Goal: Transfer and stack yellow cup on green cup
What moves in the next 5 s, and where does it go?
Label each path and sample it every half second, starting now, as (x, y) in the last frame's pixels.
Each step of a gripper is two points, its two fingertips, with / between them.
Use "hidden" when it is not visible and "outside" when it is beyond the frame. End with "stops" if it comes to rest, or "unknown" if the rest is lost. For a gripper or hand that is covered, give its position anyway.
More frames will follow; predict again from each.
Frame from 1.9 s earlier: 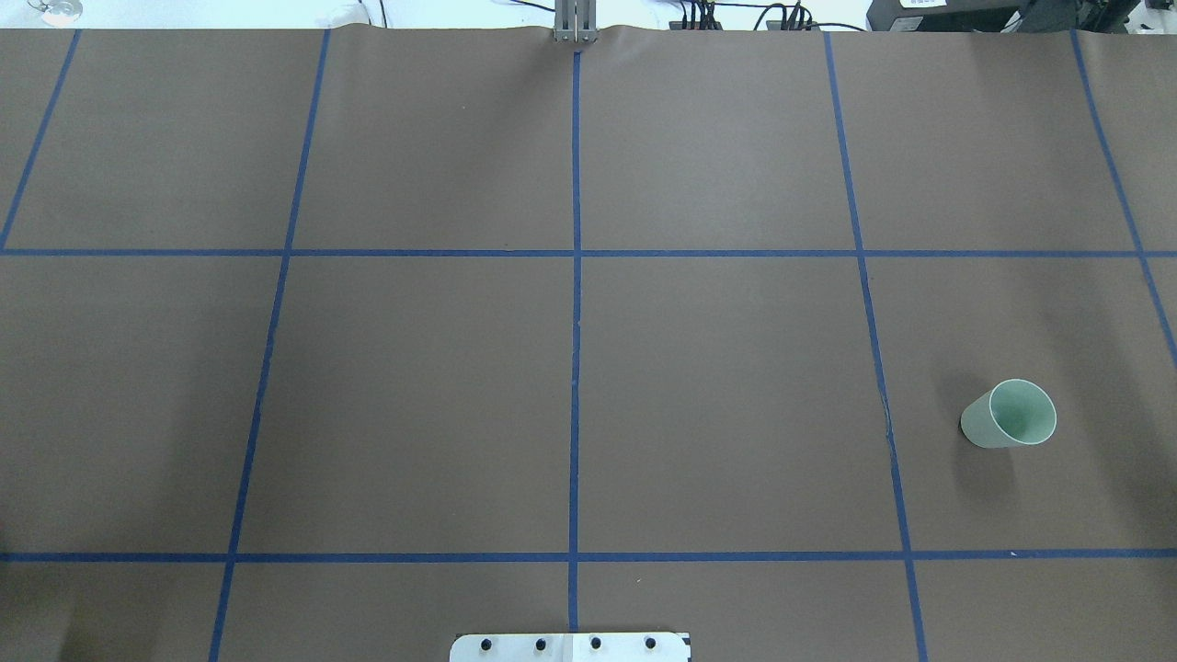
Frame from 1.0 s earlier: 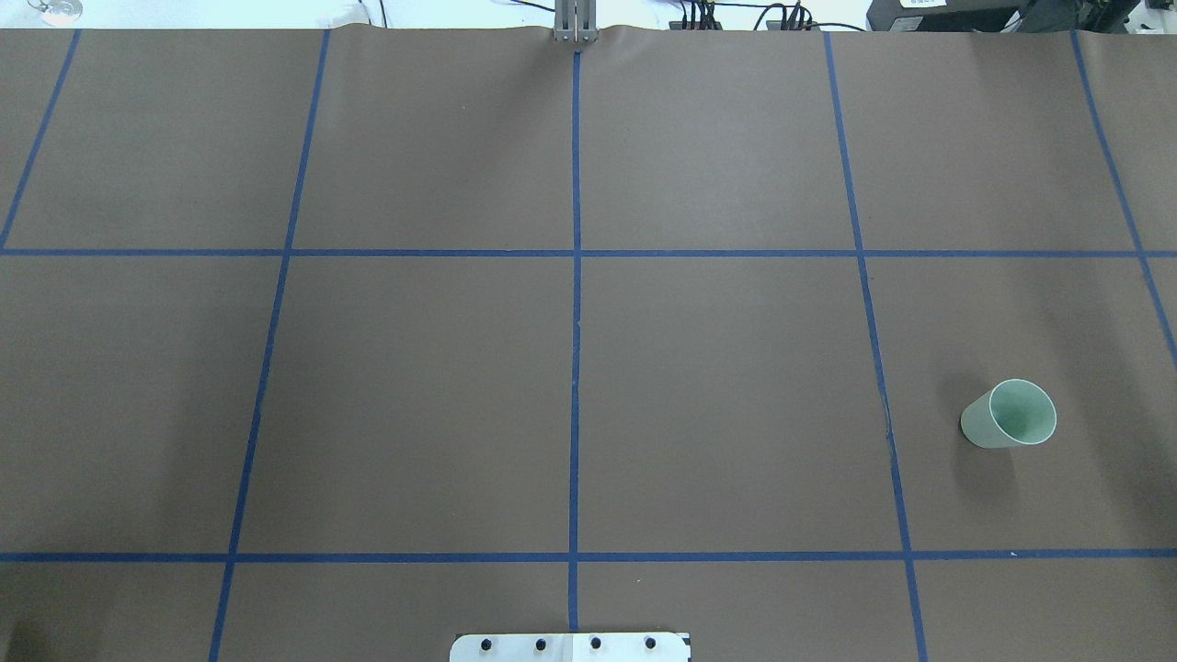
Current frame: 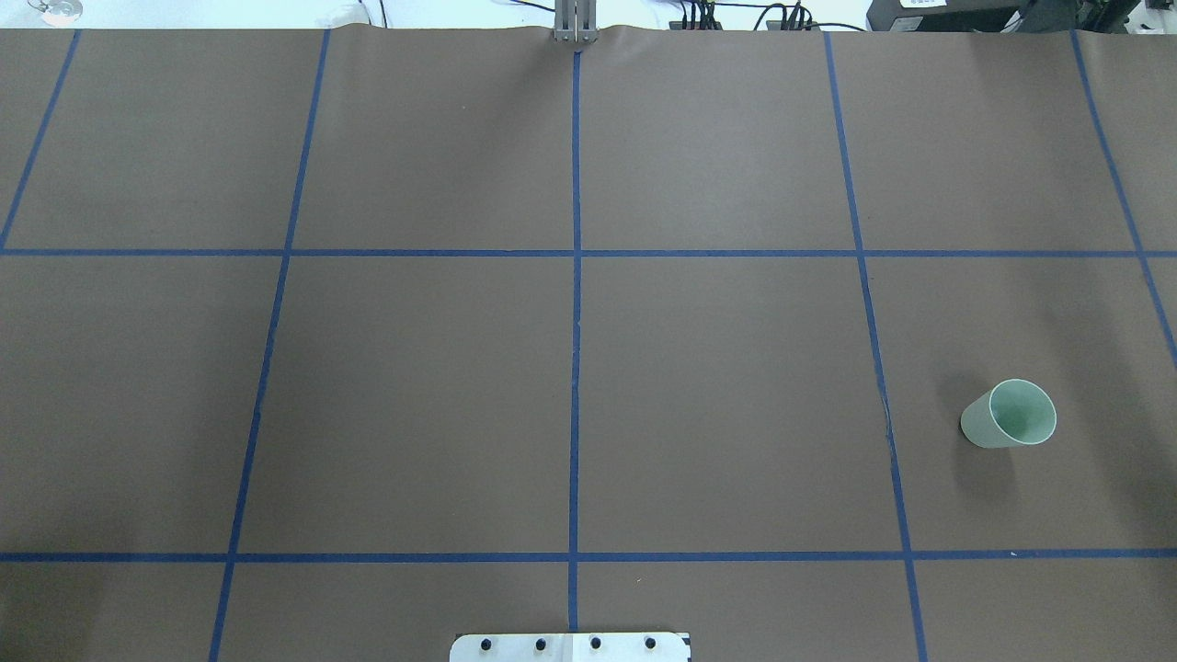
yellow cup: hidden hidden hidden hidden hidden (289, 125) (381, 162) (506, 240) (560, 300) (579, 309) (576, 314)
robot's left gripper: outside outside outside outside outside (200, 123)/(259, 108) (376, 155)/(427, 157) (498, 227)/(543, 238) (554, 289)/(596, 312) (575, 294)/(616, 323) (576, 299)/(609, 337)
robot's right gripper: outside outside outside outside outside outside outside (1139, 187)/outside (942, 170)/(1000, 156) (828, 189)/(885, 171) (775, 205)/(832, 191)

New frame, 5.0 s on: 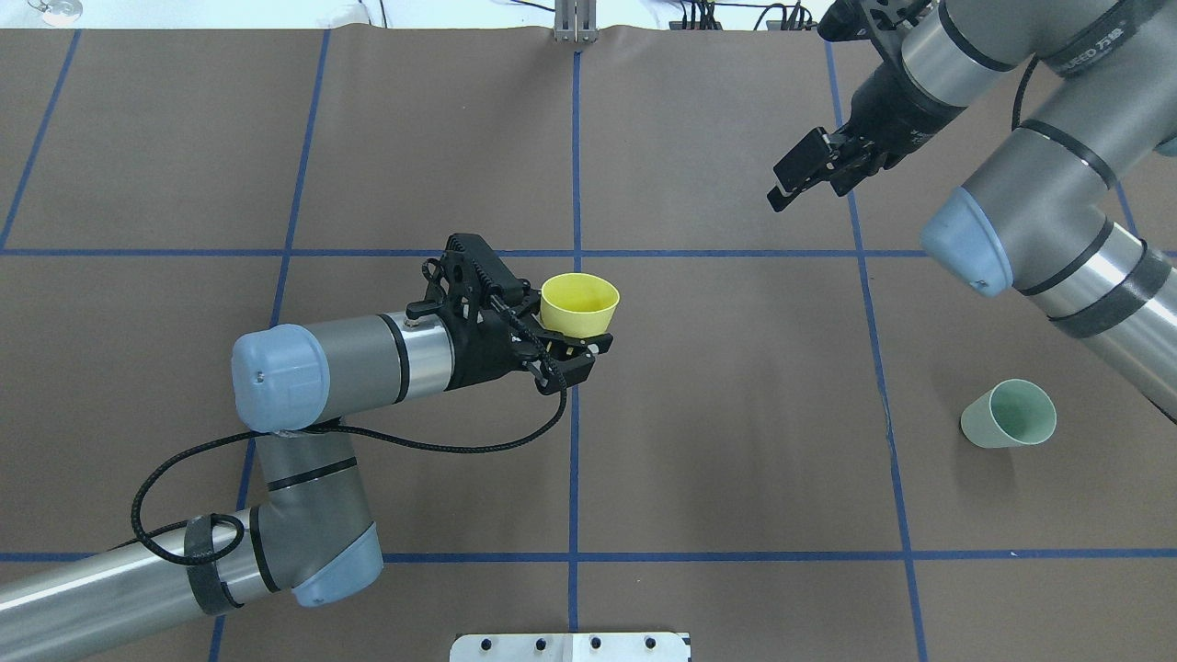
yellow cup: (576, 314) (553, 325) (552, 320) (555, 317) (558, 316) (566, 316) (573, 315) stops
robot's left gripper: (575, 299)/(608, 338) (553, 309)/(581, 348) (554, 305)/(580, 345) (557, 303)/(584, 343) (561, 301)/(588, 342) (568, 303)/(595, 344) stops
robot's right gripper: (774, 205)/(831, 191) (753, 221)/(810, 207) (714, 223)/(773, 210) (667, 226)/(730, 214) (615, 230)/(680, 226) (600, 230)/(666, 231) (585, 259)/(649, 259) (585, 280)/(644, 280) (587, 293)/(641, 292) (597, 307)/(634, 307) (610, 312)/(626, 312)

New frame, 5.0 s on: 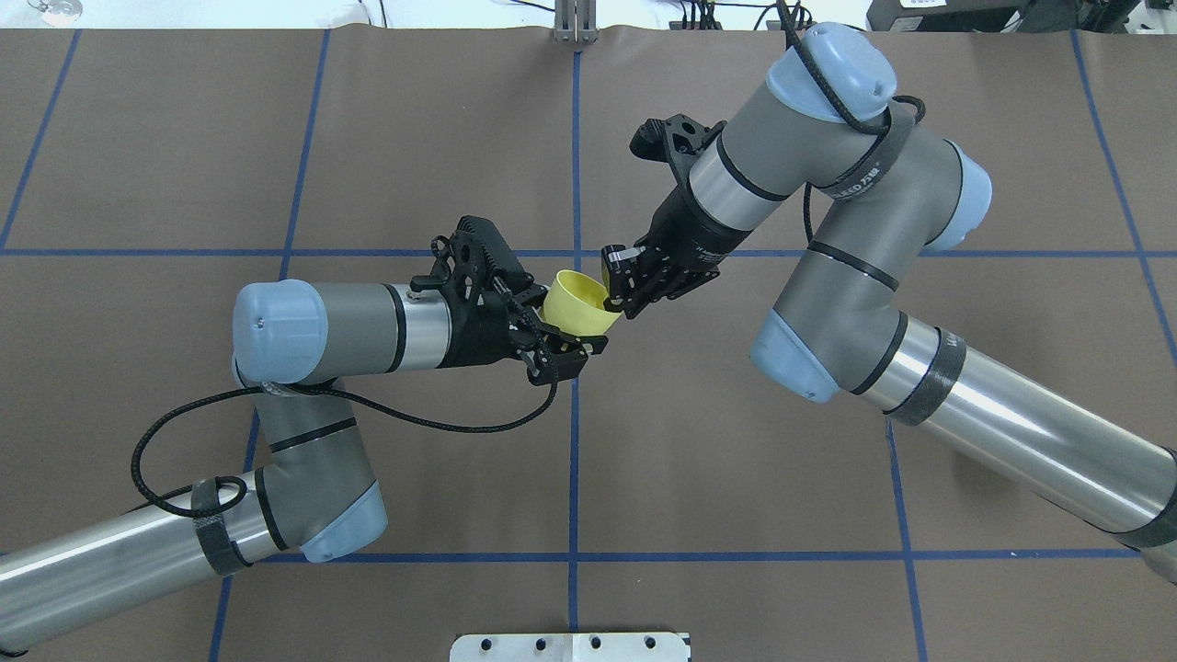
yellow cup: (576, 311) (578, 310) (579, 309) (579, 309) (584, 310) (591, 319) (599, 326) (622, 305) (681, 246) (739, 188) (841, 210)
robot's left gripper: (575, 299)/(602, 339) (577, 298)/(604, 339) (583, 296)/(610, 337) (584, 296)/(611, 337) (584, 296)/(611, 337) (576, 291)/(611, 343) (576, 293)/(613, 348) (573, 294)/(610, 349) (569, 295)/(606, 350) (536, 263)/(579, 312) (470, 202)/(525, 245)
robot's right gripper: (610, 312)/(626, 312) (606, 314)/(623, 314) (606, 316)/(622, 316) (609, 316)/(619, 316) (614, 317)/(624, 316) (620, 318)/(630, 317) (624, 316)/(629, 317) (641, 299)/(644, 299) (684, 253)/(687, 254) (764, 173)/(767, 174) (877, 200)/(881, 200)

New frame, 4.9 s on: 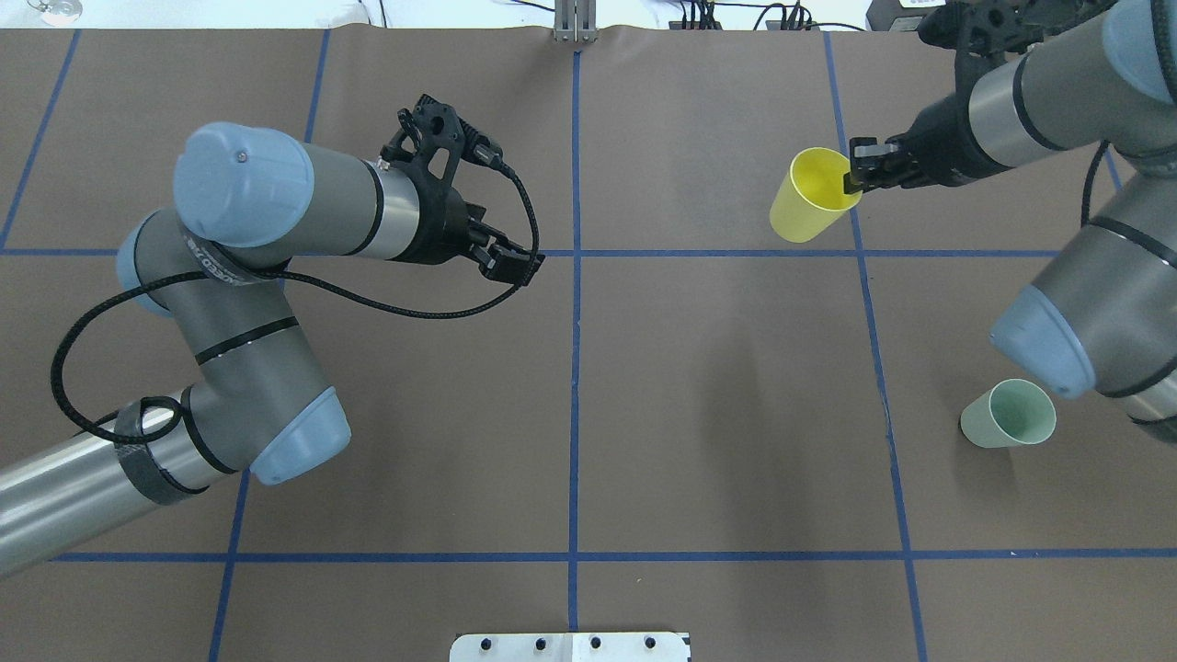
yellow cup: (813, 195) (924, 253) (986, 304) (1017, 350) (1026, 366) (1032, 372) (1038, 373) (1048, 368) (1053, 373) stops
robot's left gripper: (486, 216)/(539, 260) (451, 185)/(507, 226) stops
robot's right gripper: (847, 187)/(851, 187) (957, 239)/(962, 239) (1041, 296)/(1045, 295) (1050, 335)/(1054, 334) (1057, 351)/(1061, 350) (1058, 360)/(1062, 360) (1069, 364)/(1073, 363) (1084, 355)/(1087, 355) (1088, 361)/(1092, 360) (1087, 363)/(1091, 362) (1081, 367)/(1085, 366)

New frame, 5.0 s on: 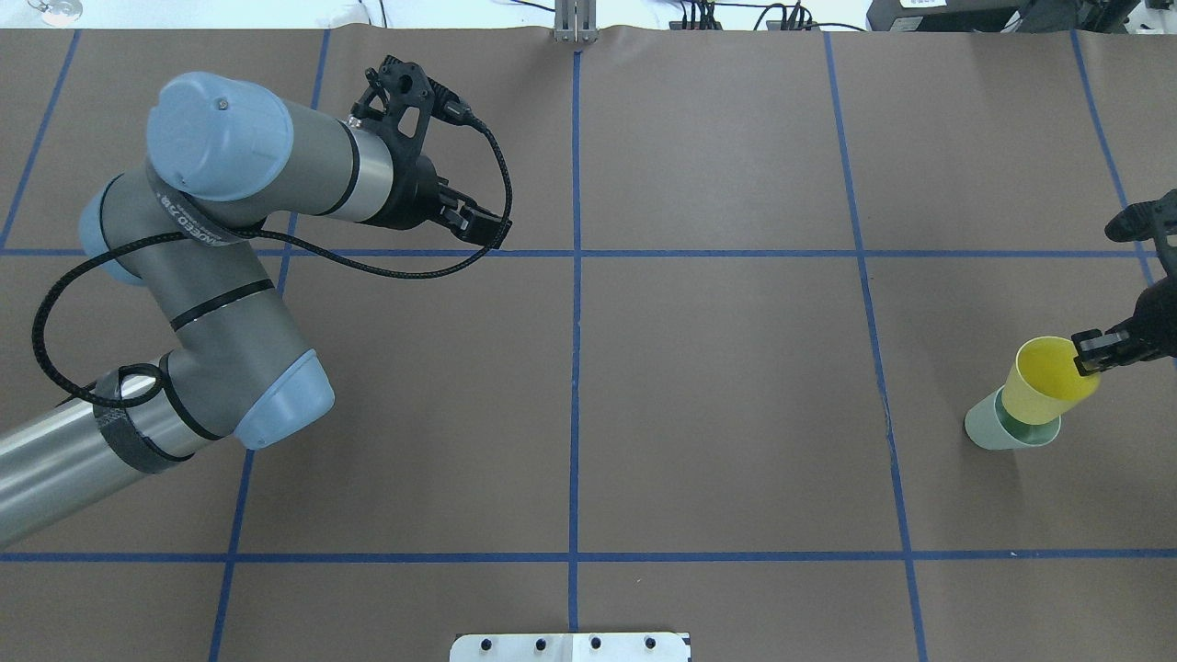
yellow cup: (1048, 379) (1045, 384) (1044, 391) (1025, 412) stops
robot's left gripper: (448, 186)/(505, 225) (448, 186)/(505, 225) (449, 187)/(506, 225) (448, 186)/(504, 224) (397, 161)/(455, 197) (172, 96)/(228, 138) outside outside outside outside outside
robot's right gripper: (1081, 367)/(1085, 367) (1078, 371)/(1082, 370) (1075, 377)/(1079, 376) (1054, 381)/(1098, 374) (1050, 378)/(1129, 366) (1109, 357)/outside outside outside outside outside outside

